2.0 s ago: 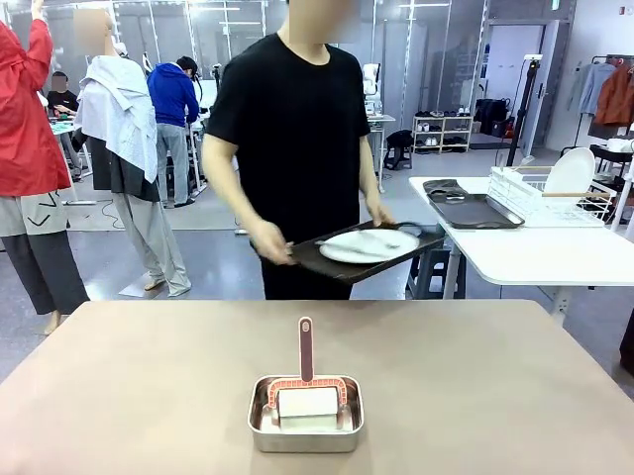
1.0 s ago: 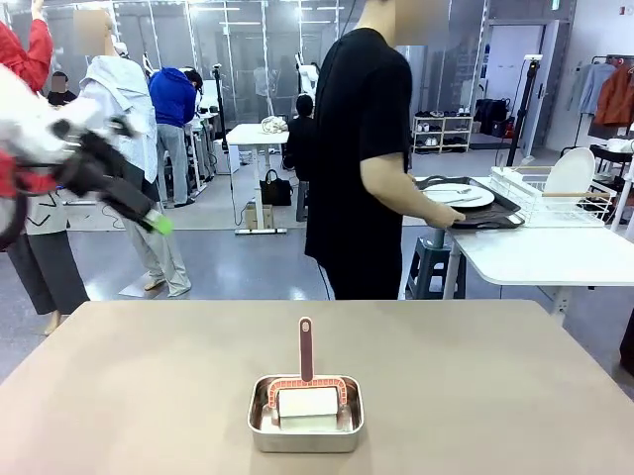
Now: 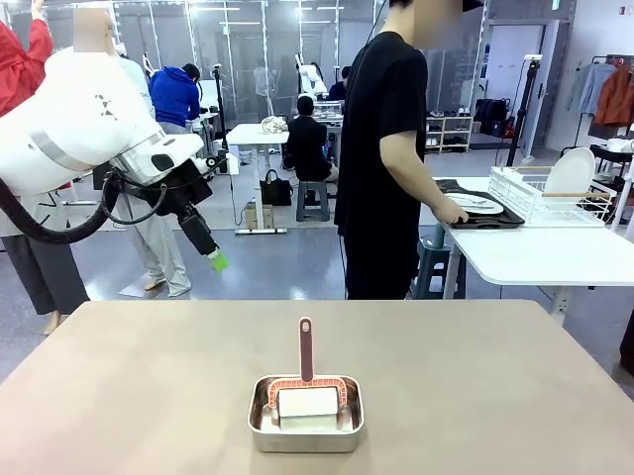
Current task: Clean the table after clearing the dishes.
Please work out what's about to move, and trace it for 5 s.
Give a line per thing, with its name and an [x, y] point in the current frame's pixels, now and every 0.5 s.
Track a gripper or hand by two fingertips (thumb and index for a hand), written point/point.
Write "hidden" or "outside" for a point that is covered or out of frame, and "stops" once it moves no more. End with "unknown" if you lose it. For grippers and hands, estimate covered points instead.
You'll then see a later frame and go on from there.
pink lint roller: [307, 383] [307, 383] [307, 383] [307, 383] [307, 383] [307, 383] [307, 383] [307, 383] [302, 362] [288, 311] [194, 339]
dark gray cloth: [445, 189] [445, 189] [445, 189] [444, 188] [442, 186] [458, 170] [467, 156] [467, 141] [468, 131] [466, 136] [467, 138]
metal utensil: [470, 207] [471, 207] [472, 208] [473, 208] [473, 206] [474, 175] [470, 152] [464, 140] [462, 131] [460, 136] [469, 136]
hand on the left: [467, 217]/[459, 223] [468, 209]/[460, 217] [469, 202]/[462, 211] [473, 202]/[466, 211] [474, 203]/[467, 211] [474, 176]/[467, 185] [470, 153]/[465, 164] [461, 143]/[457, 152] [454, 138]/[451, 146] [451, 141]/[450, 150] [460, 133]/[461, 142]
hand on the right: outside outside [439, 181]/[446, 179] [435, 184]/[443, 184] [432, 186]/[442, 186] [447, 163]/[458, 161] [449, 144]/[459, 146] [448, 132]/[456, 138] [454, 123]/[461, 131] [458, 127]/[465, 134] [454, 129]/[466, 135]
robot's left gripper: [222, 267]/[216, 249] [286, 293]/[286, 269] [299, 307]/[302, 285] [314, 331]/[316, 312] [312, 344]/[315, 327] [307, 352]/[309, 336] [309, 358]/[310, 346] [309, 358]/[309, 353] [308, 356]/[309, 353] [290, 289]/[287, 288] [184, 312]/[176, 313]

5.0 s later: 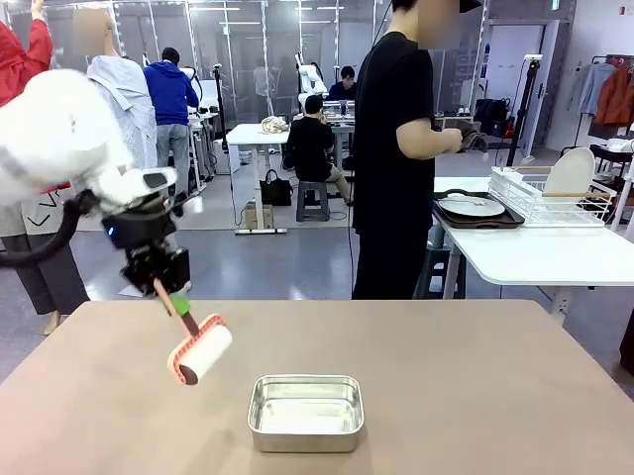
pink lint roller: [194, 339] [203, 338] [215, 333] [221, 345] [215, 360] [168, 361] [122, 362] [69, 367] [39, 336] [35, 314] [35, 315]
dark gray cloth: [467, 138] [461, 141] [451, 125] [442, 149] hidden hidden [470, 158] [467, 151] [460, 144] [458, 148] [458, 151]
metal utensil: [469, 136] [469, 138] [496, 119] [508, 175] [508, 182] stops
metal spoon: [465, 201] [465, 201] [465, 201] [465, 201] [465, 201] [466, 181] [468, 160] [467, 145] [460, 139] stops
hand on the left: [460, 133]/[461, 142] [464, 139]/[463, 148] [490, 129]/[491, 137] [519, 156]/[514, 167] [492, 186]/[485, 196] [479, 170]/[473, 181] [465, 155]/[461, 165] [461, 143]/[459, 153] [456, 136]/[454, 145] stops
hand on the right: [454, 129]/[466, 135] [447, 133]/[461, 138] outside outside outside outside [460, 146]/[473, 152] [455, 138]/[469, 144] [446, 130]/[461, 138] [444, 132]/[457, 142] [445, 137]/[458, 145]
robot's left gripper: [184, 312]/[176, 313] [190, 309]/[182, 311] [201, 309]/[193, 313] [209, 324]/[201, 328] [200, 340]/[194, 345] [171, 345]/[165, 351] [112, 344]/[105, 350] [57, 344]/[47, 348] [28, 328]/[17, 329] [17, 279]/[4, 280] [25, 295]/[13, 296]

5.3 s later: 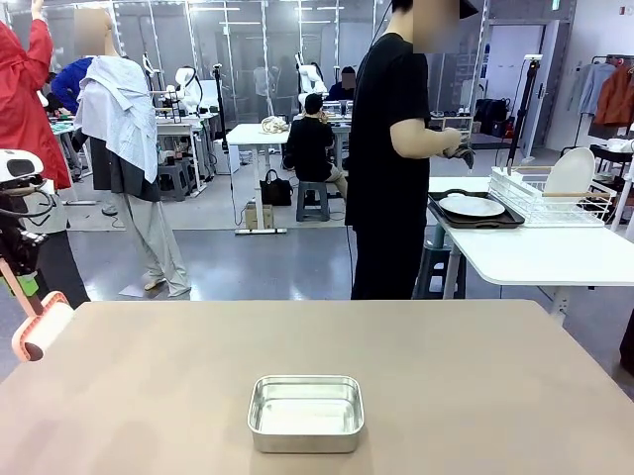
pink lint roller: [35, 315] [94, 270] [238, 257] [295, 315] [300, 341] [304, 363] [306, 372] [307, 380] stops
white plate: [472, 206] [472, 206] [472, 206] [472, 206] [470, 201] [470, 196] [471, 189] [472, 182] [476, 182] [480, 177] [493, 169]
dark gray cloth: [457, 151] [448, 161] [442, 164] [443, 164] [452, 168] [461, 172] [469, 173] [476, 175] [469, 179] [475, 171] [468, 166]
metal spoon: [460, 140] [505, 126] [516, 165] [513, 177] [513, 180] stops
hand on the left: [460, 134]/[458, 144] [504, 126]/[505, 135] [531, 145]/[527, 156] [536, 158]/[528, 169] [505, 180]/[496, 189] [479, 196]/[468, 203] [474, 186]/[463, 193] [468, 176]/[458, 183] [468, 175]/[458, 183] [463, 172]/[453, 180] [477, 167]/[468, 178]
hand on the right: [446, 139]/[458, 146] outside outside outside outside [448, 162]/[459, 168] [455, 164]/[467, 167] [462, 165]/[474, 166] [460, 168]/[472, 170] [460, 161]/[473, 160] [453, 157]/[466, 158]
robot's left gripper: [25, 293]/[13, 294] [82, 254]/[72, 250] [230, 237]/[227, 228] [288, 291]/[289, 281] [284, 292]/[285, 283] [302, 340]/[303, 333] [304, 359]/[304, 353] [307, 360]/[308, 354] [309, 362]/[309, 352] [305, 361]/[305, 347] [305, 342]/[303, 318]

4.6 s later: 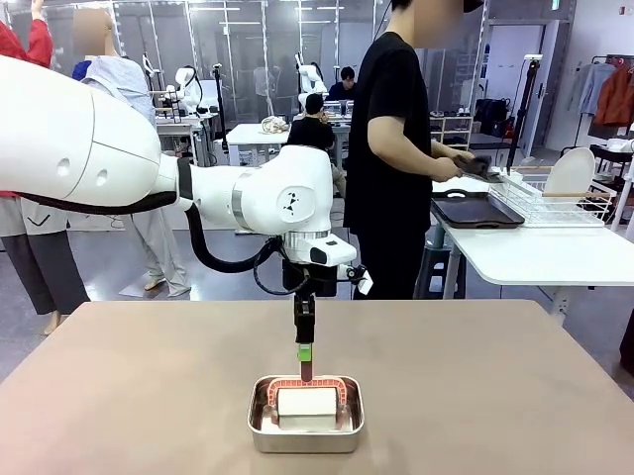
white plate: [480, 175] [496, 167] [557, 154] [563, 178] stops
dark gray cloth: [477, 168] [466, 165] [453, 158] [450, 151] [452, 153] [451, 170] [452, 180] [451, 184] stops
hand on the left: [462, 171]/[452, 179] [481, 166]/[473, 177] [562, 142]/[555, 153] [575, 151]/[568, 164] [583, 161]/[577, 176] [507, 194]/[498, 205] [444, 211]/[434, 222] [432, 218]/[422, 227] [415, 224]/[406, 233] [392, 228]/[383, 237] [368, 233]/[361, 242]
hand on the right: [461, 159]/[474, 157] [451, 156]/[464, 158] outside outside outside outside [443, 167]/[453, 165] outside outside outside [406, 221]/[407, 229]
robot's left gripper: [306, 359]/[305, 342] [303, 338]/[300, 314] [302, 337]/[298, 313] [303, 336]/[300, 312] [244, 275]/[235, 268] [90, 267]/[84, 285] outside outside stops

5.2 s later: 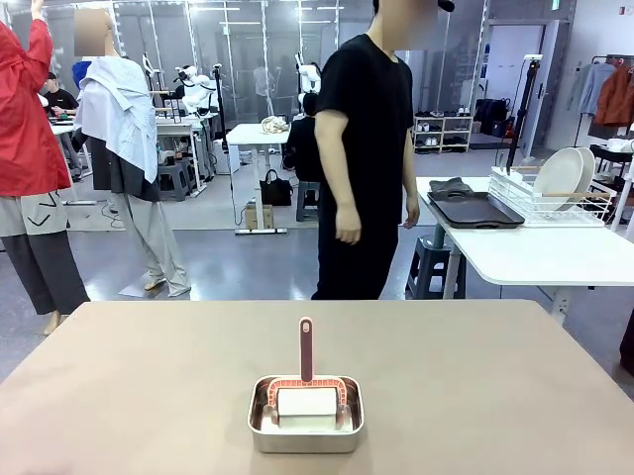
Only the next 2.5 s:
hand on the left: [359, 235]/[352, 244] [288, 252]/[283, 260] [260, 257]/[256, 268] [262, 276]/[258, 288] [252, 287]/[247, 299] [245, 291]/[239, 302]
hand on the right: [406, 221]/[407, 229] [383, 242]/[386, 251] [375, 258]/[379, 268] [371, 285]/[374, 296] [363, 294]/[369, 303] [359, 294]/[366, 304]

